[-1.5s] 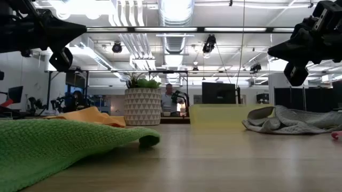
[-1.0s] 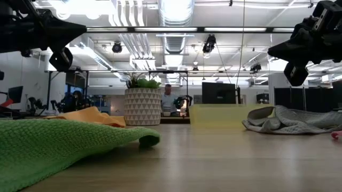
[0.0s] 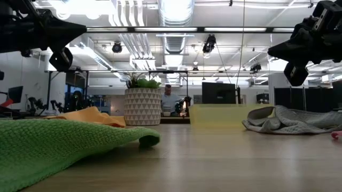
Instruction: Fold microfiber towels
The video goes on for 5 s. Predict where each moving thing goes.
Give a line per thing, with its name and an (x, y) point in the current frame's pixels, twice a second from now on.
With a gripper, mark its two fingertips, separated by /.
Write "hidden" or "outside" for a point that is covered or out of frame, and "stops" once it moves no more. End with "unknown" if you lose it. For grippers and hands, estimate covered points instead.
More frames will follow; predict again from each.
gray waffle-weave towel: (297, 121) (297, 121) (297, 121) (297, 121) (297, 121) (297, 121) (297, 121) (297, 121) (297, 121) (294, 118) (287, 111)
robot's left gripper: (89, 37)/(89, 37) (89, 37)/(89, 37) (89, 37)/(89, 37) (89, 37)/(89, 37) outside outside outside outside outside outside (131, 3)/(131, 3)
robot's right gripper: (268, 54)/(267, 54) (268, 54)/(267, 54) (268, 54)/(267, 54) (264, 51)/(264, 51) (267, 16)/(266, 17) outside (257, 20)/(257, 20) (265, 67)/(262, 68) (263, 103)/(261, 101) (266, 116)/(263, 113) (250, 84)/(250, 84)

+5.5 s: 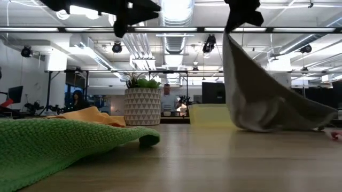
gray waffle-weave towel: (265, 99) (222, 92) (213, 88) (213, 85) (213, 82) (201, 76) (184, 67) (176, 59) (186, 63) (193, 80) (216, 86)
robot's left gripper: (160, 15)/(162, 10) (191, 36)/(199, 28) (188, 62)/(195, 55) (191, 84)/(188, 72) (186, 83)/(185, 80) (152, 78)/(152, 78) (131, 24)/(131, 24) outside (141, 8)/(141, 8) (105, 64)/(105, 64) (92, 52)/(92, 52)
robot's right gripper: (226, 32)/(226, 32) (211, 14)/(211, 14) (212, 2)/(212, 2) outside outside outside (221, 6)/(221, 6) outside (246, 20)/(246, 20) (292, 56)/(292, 56) (326, 38)/(326, 38)

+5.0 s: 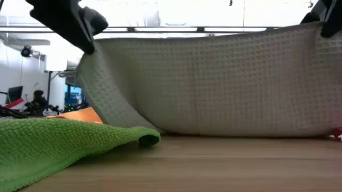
gray waffle-weave towel: (216, 86) (203, 63) (183, 51) (183, 56) (188, 80) (191, 99) (202, 106) (210, 111) (211, 116) stops
robot's left gripper: (92, 52)/(92, 52) outside outside (139, 4)/(139, 4) (136, 48)/(136, 48) (123, 88)/(123, 88) (107, 96)/(107, 96) (93, 107)/(93, 107) (73, 120)/(73, 120) (63, 115)/(63, 115) (69, 105)/(69, 105)
robot's right gripper: (326, 38)/(326, 38) outside (236, 1)/(236, 1) (236, 24)/(236, 24) (260, 52)/(260, 52) (287, 77)/(287, 77) (309, 98)/(309, 98) (335, 98)/(335, 98) outside outside (336, 97)/(336, 97)

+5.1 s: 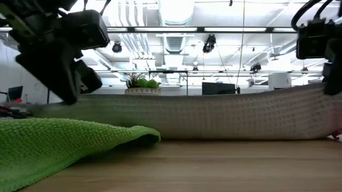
gray waffle-weave towel: (208, 116) (206, 113) (206, 114) (206, 115) (206, 116) (206, 117) (206, 121) (207, 127) (207, 127) (210, 128) (216, 132)
robot's left gripper: (76, 101)/(76, 101) (104, 86)/(104, 86) (119, 90)/(119, 90) (133, 94)/(133, 94) (134, 96)/(134, 96) (135, 106)/(135, 106) (136, 103)/(137, 104) (143, 94)/(147, 94) (141, 114)/(141, 114) (140, 132)/(140, 132) (205, 119)/(205, 119)
robot's right gripper: (328, 97)/(328, 97) (320, 98)/(320, 98) (296, 105)/(296, 105) (280, 110)/(280, 110) (266, 108)/(266, 108) (265, 109)/(265, 109) (265, 109)/(266, 110) (244, 87)/(248, 90) (238, 73)/(240, 76) (245, 67)/(246, 70) (258, 42)/(257, 46)

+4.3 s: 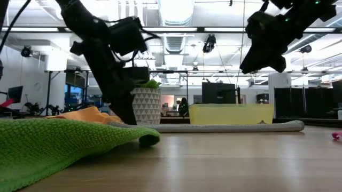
gray waffle-weave towel: (207, 127) (213, 131) (219, 134) (226, 138) (213, 138) (200, 138) (187, 138) (185, 138) (187, 139) (210, 142) (238, 146)
green microfiber towel: (53, 147) (53, 147) (53, 146) (53, 146) (53, 146) (52, 145) (52, 145) (52, 145) (52, 145) (62, 148) (75, 151)
yellow plastic container: (231, 115) (231, 115) (231, 115) (231, 115) (229, 115) (227, 116) stops
robot's left gripper: (134, 129)/(134, 129) (187, 142)/(187, 142) (221, 84)/(221, 84) (256, 105)/(256, 105) (233, 126)/(233, 126) (208, 125)/(208, 125) (171, 127)/(171, 127) (173, 99)/(173, 99) (172, 136)/(172, 136) (225, 136)/(225, 136) (166, 82)/(166, 82)
robot's right gripper: (241, 70)/(243, 72) (252, 59)/(252, 62) (268, 10)/(267, 15) outside outside outside outside outside outside/(265, 1) outside outside

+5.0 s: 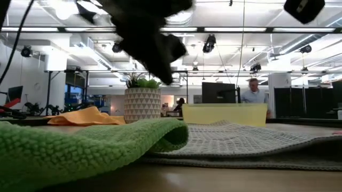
gray waffle-weave towel: (238, 146) (238, 146) (238, 146) (232, 140) (224, 128) (226, 120) (226, 118) (222, 111) (218, 104) (222, 100) (221, 110)
green microfiber towel: (75, 151) (75, 151) (75, 151) (74, 151) (73, 149) (72, 146) (71, 145) (70, 144) (70, 143) (68, 146) (75, 159)
robot's left gripper: (166, 82)/(166, 82) (168, 77)/(162, 76) (176, 88)/(148, 85) (180, 85)/(155, 80) (186, 84)/(168, 79) (196, 115)/(196, 103) (194, 118)/(193, 101) (193, 111)/(193, 111) (173, 124)/(173, 124) (177, 80)/(177, 80) (181, 82)/(181, 82)
robot's right gripper: outside outside/(296, 47) outside/(315, 147) (338, 168)/(324, 163) (252, 93)/(252, 93) (254, 79)/(254, 79) (258, 87)/(258, 87) (253, 85)/(253, 85) (253, 82)/(253, 82) (269, 42)/(269, 43) (241, 84)/(241, 84)

